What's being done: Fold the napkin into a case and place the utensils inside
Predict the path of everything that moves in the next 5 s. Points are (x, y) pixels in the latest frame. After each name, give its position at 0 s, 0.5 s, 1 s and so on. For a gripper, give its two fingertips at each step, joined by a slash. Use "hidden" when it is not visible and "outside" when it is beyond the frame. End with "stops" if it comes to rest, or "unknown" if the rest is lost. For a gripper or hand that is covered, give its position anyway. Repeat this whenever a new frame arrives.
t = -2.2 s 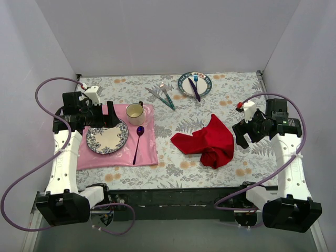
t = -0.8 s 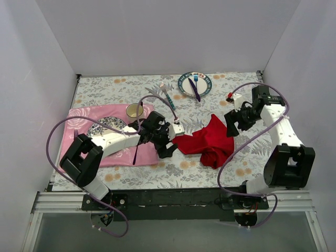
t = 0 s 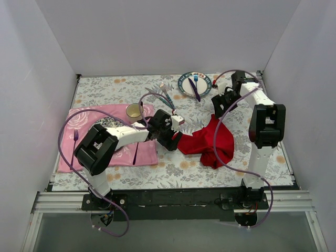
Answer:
red cloth napkin: (209, 143) (210, 142) (213, 133) (218, 116) (209, 140) (204, 146) (203, 146) (203, 146) (205, 145) (206, 143) (207, 141)
robot's left gripper: (168, 141)/(177, 149) (175, 143)/(177, 144) (174, 133)/(174, 133) (168, 121)/(169, 122) (170, 143)/(170, 143) (168, 155)/(169, 155) (157, 143)/(162, 153) (160, 149)/(158, 162) (163, 151)/(160, 159) (164, 151)/(163, 155) (165, 149)/(163, 156)
robot's right gripper: (216, 118)/(224, 113) (215, 121)/(215, 121) (235, 94)/(235, 94) (250, 85)/(250, 85) (238, 118)/(238, 118) (230, 142)/(230, 142) (229, 146)/(229, 146) (233, 142)/(233, 142) (234, 134)/(234, 134) (234, 132)/(234, 132) (235, 122)/(235, 122)

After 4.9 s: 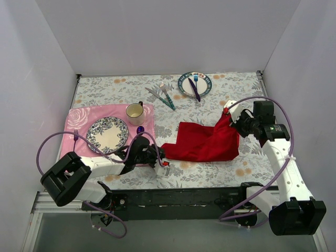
red cloth napkin: (206, 142) (208, 140) (203, 138) (198, 137) (198, 137) (197, 137) (196, 139) (195, 141) (195, 141) (196, 134) (207, 102)
robot's left gripper: (165, 150)/(163, 155) (167, 149)/(166, 151) (161, 131)/(162, 132) (155, 136)/(156, 137) (155, 136)/(156, 137) (157, 134)/(158, 135) (159, 139)/(159, 140) (161, 138)/(161, 139) (160, 137)/(160, 138) (158, 133)/(158, 134) (172, 70)/(173, 71)
robot's right gripper: (234, 126)/(234, 126) (235, 122)/(235, 122) (229, 125)/(229, 125) (209, 161)/(208, 144) (218, 132)/(222, 120) (221, 133)/(225, 125) (207, 142)/(207, 129) (196, 148)/(193, 136) (204, 151)/(203, 147) (216, 143)/(216, 143) (252, 69)/(252, 69)

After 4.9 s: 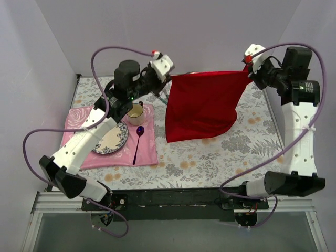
red cloth napkin: (204, 104) (228, 84) (218, 100) (210, 93) (204, 104) (201, 123) (199, 140) stops
robot's left gripper: (171, 76)/(172, 77) (172, 64)/(173, 65) (174, 62)/(175, 63) (172, 56)/(173, 58) (166, 150)/(166, 151) (158, 163)/(158, 164) (156, 140)/(156, 141) stops
robot's right gripper: (249, 73)/(249, 73) (276, 52)/(276, 52) (266, 52)/(266, 52) (261, 51)/(261, 51) (238, 132)/(238, 132) (225, 155)/(225, 155) (229, 139)/(232, 127) (233, 147)/(237, 139) (231, 155)/(239, 151) (230, 155)/(237, 154) (229, 156)/(233, 156)

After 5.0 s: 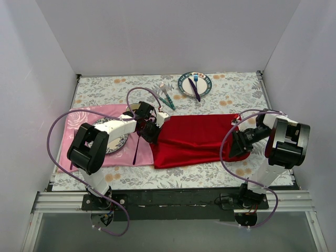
red cloth napkin: (198, 140) (198, 140) (200, 140) (203, 130) (202, 130) (205, 136) (205, 135) stops
robot's left gripper: (156, 143)/(157, 143) (156, 142)/(157, 142) (158, 139)/(158, 139) (161, 121)/(161, 122) (160, 128)/(160, 129) (162, 146)/(163, 147) (162, 135)/(163, 135) (161, 129)/(162, 130) (153, 126)/(159, 131) (160, 143)/(164, 152) (168, 151)/(171, 162)
robot's right gripper: (229, 157)/(234, 157) (237, 148)/(237, 148) (249, 142)/(249, 142) (261, 116)/(261, 116) (266, 126)/(266, 126) (262, 134)/(262, 134) (253, 113)/(253, 113) (248, 110)/(248, 110) (254, 109)/(258, 103) (256, 134)/(259, 130) (251, 134)/(254, 132)

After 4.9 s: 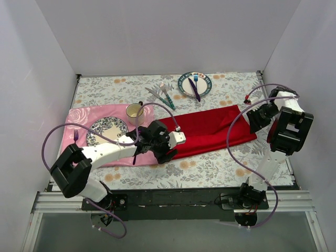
red cloth napkin: (205, 132) (205, 134) (205, 144) (206, 148) (205, 148) (205, 148) (205, 148) stops
robot's left gripper: (167, 150)/(170, 161) (167, 161)/(167, 162) (162, 170)/(163, 181) (160, 138)/(164, 147) (158, 133)/(164, 140) (158, 133)/(164, 140) (156, 132)/(162, 139) (155, 133)/(160, 140) (157, 138)/(159, 140) (160, 134)/(160, 134) (158, 134)/(159, 135)
robot's right gripper: (251, 133)/(255, 131) (251, 145)/(251, 145) (251, 160)/(257, 156) (243, 130)/(249, 126) (233, 130)/(239, 125) (233, 132)/(234, 131) (234, 130)/(234, 130) (241, 126)/(241, 126) (242, 125)/(242, 125) (244, 123)/(244, 123) (245, 121)/(245, 121)

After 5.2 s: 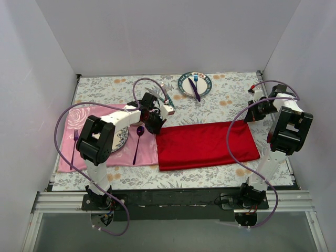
red cloth napkin: (206, 145) (206, 145) (206, 144) (206, 144) (206, 144) (206, 144) (206, 140) (206, 132) stops
robot's left gripper: (159, 133)/(159, 134) (159, 131)/(160, 132) (159, 129)/(159, 130) (158, 128)/(159, 130) (158, 123)/(162, 128) (160, 134)/(164, 138) (162, 131)/(165, 135) (163, 118)/(167, 121) (166, 93)/(179, 103) (182, 130)/(191, 133) (190, 145)/(199, 140)
robot's right gripper: (245, 121)/(245, 121) (246, 121)/(246, 121) (247, 120)/(247, 120) (246, 120)/(248, 119) (249, 116)/(254, 114) (239, 130)/(242, 129) (240, 132)/(242, 131) (242, 119)/(245, 119) (241, 89)/(254, 85) (215, 124)/(220, 127) (200, 138)/(205, 141)

